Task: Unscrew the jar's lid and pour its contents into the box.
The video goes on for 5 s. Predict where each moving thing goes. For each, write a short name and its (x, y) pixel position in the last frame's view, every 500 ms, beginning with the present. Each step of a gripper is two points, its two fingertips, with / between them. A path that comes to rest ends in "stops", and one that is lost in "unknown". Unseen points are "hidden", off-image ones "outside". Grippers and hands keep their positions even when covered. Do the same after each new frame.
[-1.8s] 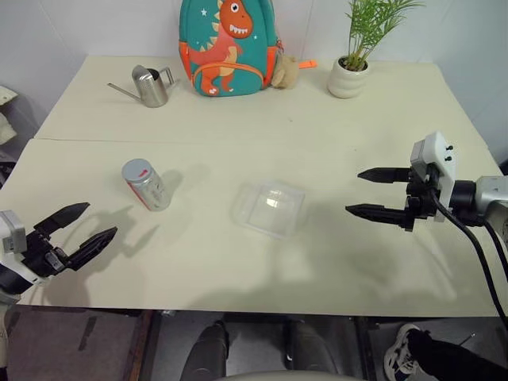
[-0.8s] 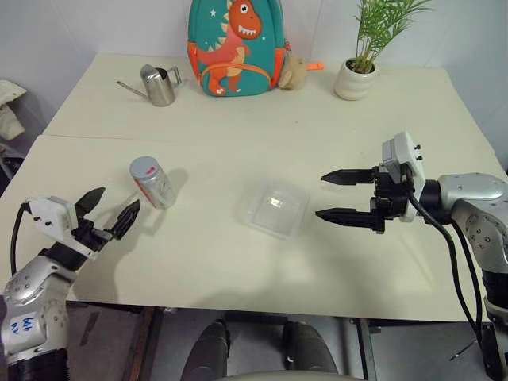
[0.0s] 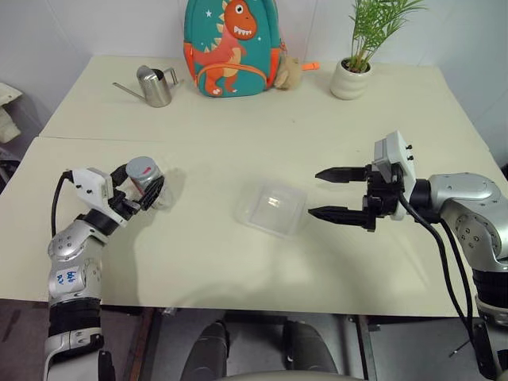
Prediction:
silver jar with red stripe: (152, 186) (153, 187) (154, 188) (178, 177) (221, 172) (242, 173) (245, 172) (247, 174) (251, 175) (254, 178) (253, 181)
grey lid with red arrow: (141, 168) (143, 169) (144, 169) (170, 155) (216, 149) (240, 149) (244, 149) (249, 150) (255, 152) (256, 153) (255, 156)
left gripper: (133, 163)/(164, 175) (139, 164)/(166, 176) (146, 165)/(169, 177) (172, 152)/(194, 171) (221, 145)/(234, 172) (246, 146)/(253, 176) (249, 145)/(255, 177) (254, 147)/(257, 180) (261, 148)/(263, 183) (264, 150)/(266, 185) (264, 152)/(266, 187)
right gripper: (315, 176)/(307, 211) (313, 170)/(303, 205) (312, 163)/(299, 199) (284, 135)/(264, 171) (249, 110)/(219, 141) (239, 112)/(206, 138) (242, 125)/(214, 145) (244, 132)/(221, 153) (244, 133)/(228, 160) (241, 135)/(229, 169) (237, 139)/(225, 181)

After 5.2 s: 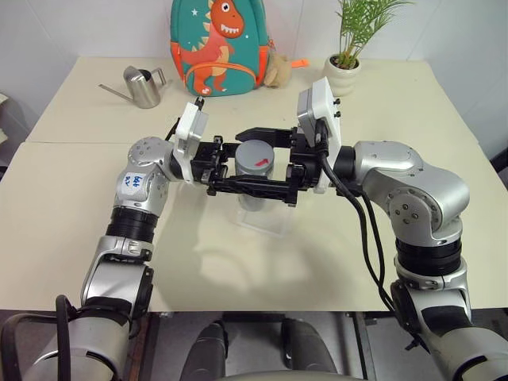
grey lid with red arrow: (255, 156) (252, 160) (252, 162) (251, 161) (246, 157) (244, 158) (244, 157) (248, 159) (251, 161) stops
left gripper: (264, 152)/(266, 187) (261, 155)/(264, 191) (261, 157)/(265, 193) (260, 156)/(265, 192) (253, 152)/(261, 187) (251, 152)/(260, 186) (252, 152)/(260, 186) (255, 154)/(263, 189) (259, 157)/(265, 192) stops
right gripper: (235, 137)/(223, 180) (225, 138)/(212, 185) (218, 133)/(207, 181) (228, 131)/(214, 173) (247, 126)/(232, 168) (271, 116)/(251, 155) (258, 111)/(238, 151) (244, 119)/(227, 160) (230, 126)/(217, 169) (230, 134)/(219, 175) (250, 136)/(238, 178)

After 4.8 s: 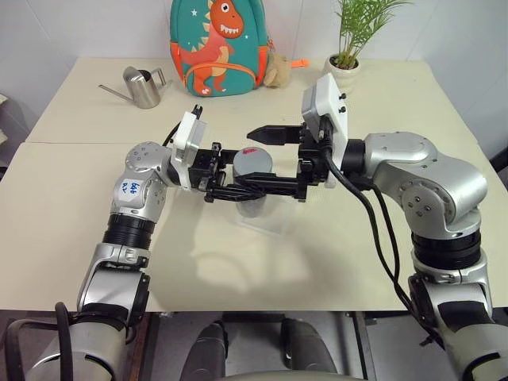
right gripper: (246, 137)/(235, 178) (256, 136)/(242, 179) (264, 137)/(250, 179) (245, 132)/(231, 174) (230, 128)/(216, 170) (234, 131)/(219, 171) (243, 133)/(228, 175) (246, 136)/(232, 178) (251, 137)/(237, 181) (250, 136)/(237, 178) (247, 141)/(235, 181)

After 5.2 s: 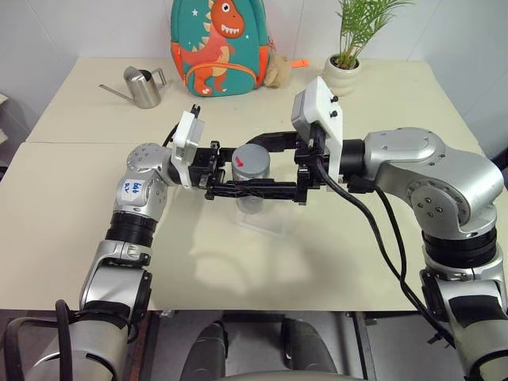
silver jar with red stripe: (251, 183) (251, 183) (251, 183) (251, 183) (251, 183) (251, 183) (249, 183) (250, 197) (236, 167) (224, 153) (224, 146)
grey lid with red arrow: (251, 160) (251, 160) (251, 160) (251, 160) (251, 160) (252, 160) (250, 158) (272, 92) (315, 114) (342, 154) (350, 184)
left gripper: (259, 155)/(265, 190) (259, 155)/(265, 190) (259, 155)/(265, 190) (259, 155)/(265, 190) (259, 155)/(265, 190) (259, 155)/(266, 190) (257, 153)/(264, 188) (260, 172)/(264, 206) (242, 143)/(252, 176) (233, 130)/(242, 164) (239, 126)/(244, 160)
right gripper: (245, 144)/(233, 184) (245, 144)/(237, 177) (243, 143)/(235, 176) (241, 142)/(232, 174) (241, 141)/(232, 174) (241, 141)/(233, 172) (240, 140)/(232, 171) (264, 70)/(251, 106) (311, 97)/(295, 123) (342, 137)/(325, 162) (353, 162)/(337, 192)

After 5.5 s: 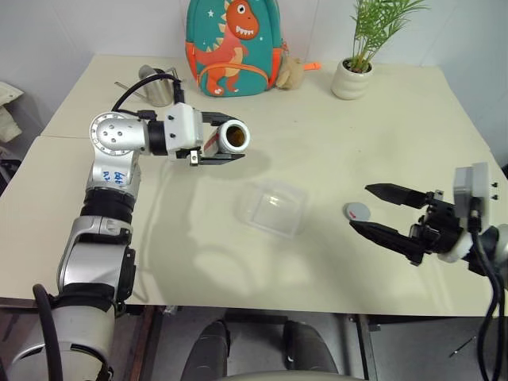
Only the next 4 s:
silver jar with red stripe: (225, 140) (248, 141) (266, 141) (284, 141) (264, 132) (231, 131) (216, 152) (214, 160) (217, 166)
small brown pellet: hidden hidden hidden (270, 213) (277, 226) stops
left gripper: (245, 123)/(245, 156) (265, 133)/(265, 159) (280, 143)/(282, 161) (295, 152)/(299, 164) (269, 131)/(281, 144) (229, 112)/(249, 129) (209, 130)/(233, 147) (204, 138)/(229, 158) (200, 148)/(226, 169)
right gripper: (364, 187)/(348, 222) (362, 187)/(347, 223) (355, 182)/(338, 217) (347, 178)/(329, 210) (349, 171)/(333, 205) (350, 168)/(337, 204) (349, 168)/(338, 204) stops

